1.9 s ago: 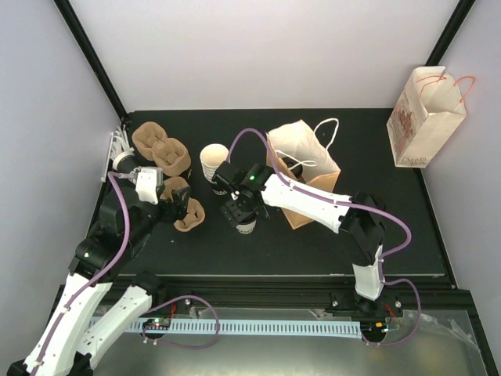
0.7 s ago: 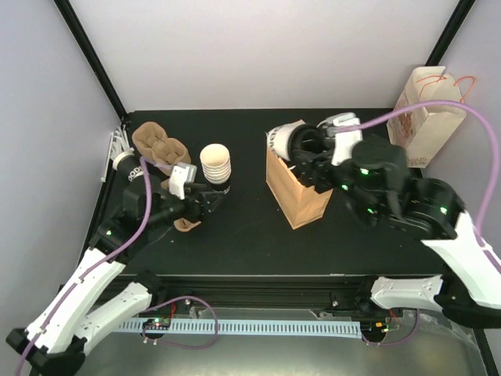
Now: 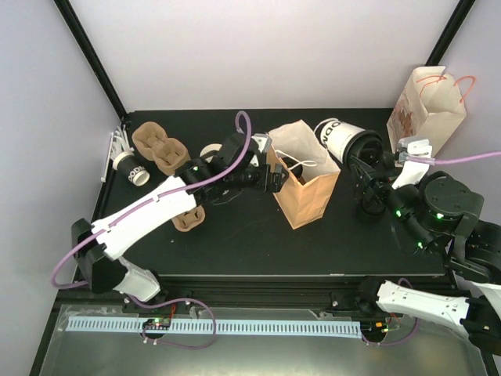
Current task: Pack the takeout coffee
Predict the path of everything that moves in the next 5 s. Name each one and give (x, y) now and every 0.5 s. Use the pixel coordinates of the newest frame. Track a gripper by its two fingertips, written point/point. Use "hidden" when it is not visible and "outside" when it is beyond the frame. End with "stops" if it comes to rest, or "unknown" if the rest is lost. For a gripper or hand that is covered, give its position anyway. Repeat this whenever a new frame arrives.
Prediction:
white paper cup: (344, 141) (338, 145) (332, 147) (326, 150) (314, 157) (303, 161) (292, 165) (268, 189) (264, 205) (269, 197) (268, 195)
black cup lid: (364, 150) (355, 154) (349, 156) (342, 158) (331, 162) (323, 164) (316, 166) (290, 188) (295, 208) (298, 195) (291, 199)
brown paper bag: (302, 174) (302, 174) (302, 174) (299, 174) (293, 180) (282, 193) (272, 207) (259, 214) (254, 217) (257, 219) (259, 218)
coffee cup with black lid: (292, 172) (292, 172) (292, 172) (290, 173) (286, 179) (282, 191) (279, 203) (272, 212) hidden (268, 214) (269, 214)
left gripper: (289, 172)/(285, 182) (264, 160)/(262, 168) (284, 162)/(282, 170) (288, 166)/(286, 173) (278, 170)/(276, 176) (269, 176)/(268, 182) (261, 183)/(259, 188) (247, 195)/(245, 200) (240, 206)/(237, 210) (245, 203)/(243, 207) (249, 200)/(246, 204)
right gripper: (350, 163)/(366, 136) (343, 167)/(359, 140) (337, 168)/(352, 142) (329, 171)/(345, 144) (319, 174)/(333, 147) (313, 178)/(324, 150) (306, 180)/(316, 151) (284, 202)/(289, 173) (286, 222)/(294, 193) (290, 209)/(298, 180) (284, 213)/(292, 185)

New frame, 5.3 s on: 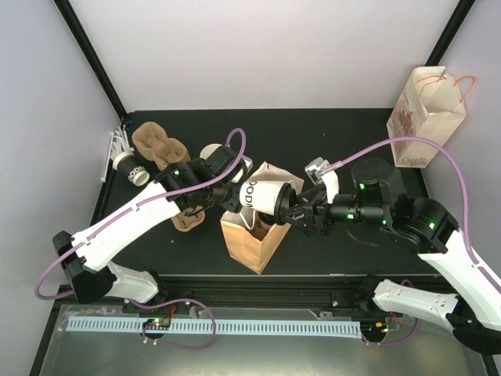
white paper cup: (263, 197) (264, 176) (286, 184) (313, 200) (329, 207) (317, 193) (299, 198) (308, 227) (316, 231) (319, 231) (321, 230)
black cup lid: (284, 204) (277, 177) (299, 185) (327, 202) (344, 211) (335, 202) (338, 203) (331, 209) (335, 207) stops
brown paper bag: (261, 218) (260, 218) (261, 221) (262, 224) (260, 225) (257, 221) (262, 212) (261, 211) (262, 211) (259, 196) (254, 177)
coffee cup with black lid: (269, 215) (270, 215) hidden hidden hidden (255, 208) (257, 207) (255, 206) (256, 206) (255, 193) (254, 175)
left gripper: (248, 198)/(246, 203) (255, 185)/(253, 190) (275, 190)/(272, 195) (299, 201)/(295, 205) (310, 204)/(306, 208) (295, 188)/(291, 191) (296, 141)/(285, 164) (261, 157)/(249, 181) (255, 185)/(249, 202) (252, 177)/(247, 190) (249, 155)/(242, 165)
right gripper: (279, 217)/(289, 190) (272, 192)/(280, 166) (292, 199)/(301, 174) (319, 215)/(330, 190) (335, 223)/(347, 199) (327, 214)/(338, 191) (325, 218)/(334, 196) (320, 222)/(325, 198) (317, 224)/(322, 203) (313, 223)/(322, 211) (308, 221)/(323, 220)

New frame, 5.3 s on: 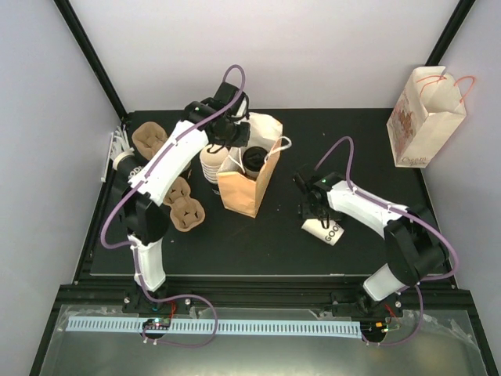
white paper cup: (323, 230) (326, 230) (329, 231) (332, 232) (336, 232) (326, 229) (292, 219) (274, 228) stops
left gripper: (247, 141)/(240, 149) (241, 143)/(234, 154) (234, 144)/(229, 159) (228, 149)/(223, 166) (221, 175)/(216, 190) (220, 180)/(216, 195) (221, 182)/(216, 197) (221, 194)/(213, 208) (219, 197)/(211, 212) (215, 206)/(206, 221) (216, 210)/(206, 225)
right gripper: (305, 219)/(323, 226) (306, 220)/(325, 227) (306, 220)/(327, 227) (306, 221)/(328, 228) (307, 231)/(322, 235) (307, 230)/(318, 233) (294, 222)/(303, 227) (281, 224)/(289, 227) (285, 223)/(293, 224) (304, 218)/(310, 201) (324, 214)/(326, 199)

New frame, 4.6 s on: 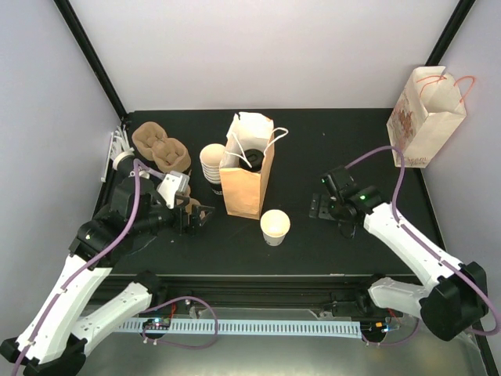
black cup lid: (336, 207) (336, 207) (336, 207) (336, 207) (333, 205) (325, 197) (310, 190) (298, 192) (287, 194) (279, 194) (279, 189)
left gripper: (214, 208)/(205, 223) (217, 211)/(207, 226) (222, 217)/(211, 231) (223, 217)/(212, 231) (224, 217)/(213, 230) (227, 215)/(219, 225) (229, 211)/(228, 218) (237, 211)/(235, 217) (244, 211)/(243, 217) (255, 206)/(253, 214) (271, 195)/(268, 205)
right gripper: (309, 217)/(314, 195) (329, 214)/(330, 199) (344, 212)/(343, 197) (343, 213)/(343, 200) (340, 209)/(341, 202) (333, 203)/(334, 197) (318, 194)/(319, 189) (306, 194)/(307, 188) (294, 194)/(295, 188) (287, 193)/(287, 186) (287, 188)/(288, 182)

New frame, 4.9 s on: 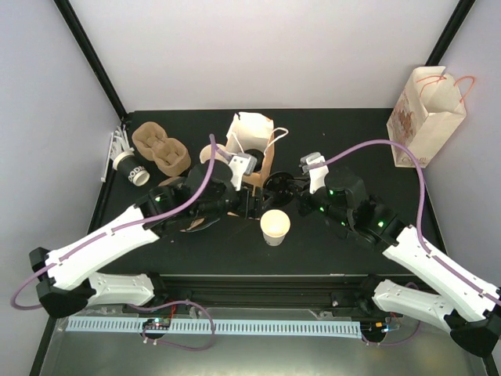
black cup lid: (279, 189) (280, 190) (279, 193) (269, 191) (263, 189) (260, 186) (258, 185) (260, 185) (273, 184) (283, 200) (291, 226)
left gripper: (271, 195)/(268, 206) (276, 191)/(272, 199) (275, 193)/(272, 199) (267, 189)/(266, 195) (263, 188)/(262, 193) (261, 188)/(261, 192) (261, 187)/(260, 191) (260, 187)/(259, 192) (253, 184)/(254, 194) (239, 191)/(240, 201) (224, 213)/(224, 217)
right gripper: (287, 188)/(288, 182) (289, 190)/(290, 183) (288, 192)/(289, 185) (282, 202)/(298, 183) (277, 209)/(296, 177) (272, 213)/(286, 170) (261, 209)/(276, 166) (254, 204)/(267, 165) (265, 203)/(279, 165) (275, 216)/(288, 183) (284, 238)/(295, 213)

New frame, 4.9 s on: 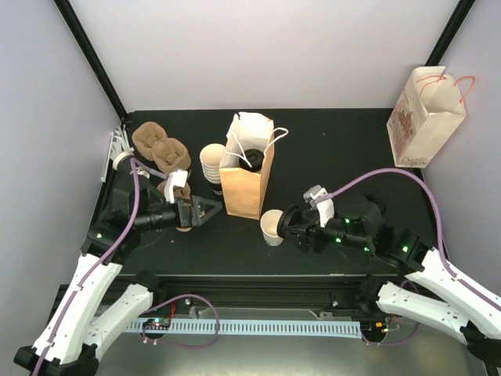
black cup lid: (290, 222) (296, 234) (294, 238) (293, 237) (286, 230) (277, 225) (276, 225) (277, 225) (278, 226) (276, 224) (275, 222)
left gripper: (222, 204)/(222, 208) (232, 233)/(229, 238) (236, 235)/(232, 241) (237, 233)/(234, 239) (244, 232)/(241, 237) stops
right gripper: (282, 235)/(294, 209) (288, 247)/(297, 222) (289, 251)/(294, 226) (290, 251)/(291, 225) (283, 245)/(283, 219) (273, 238)/(278, 214) (272, 237)/(278, 214) (272, 237)/(278, 214) (272, 237)/(279, 215) (269, 234)/(280, 215) (266, 228)/(282, 215)

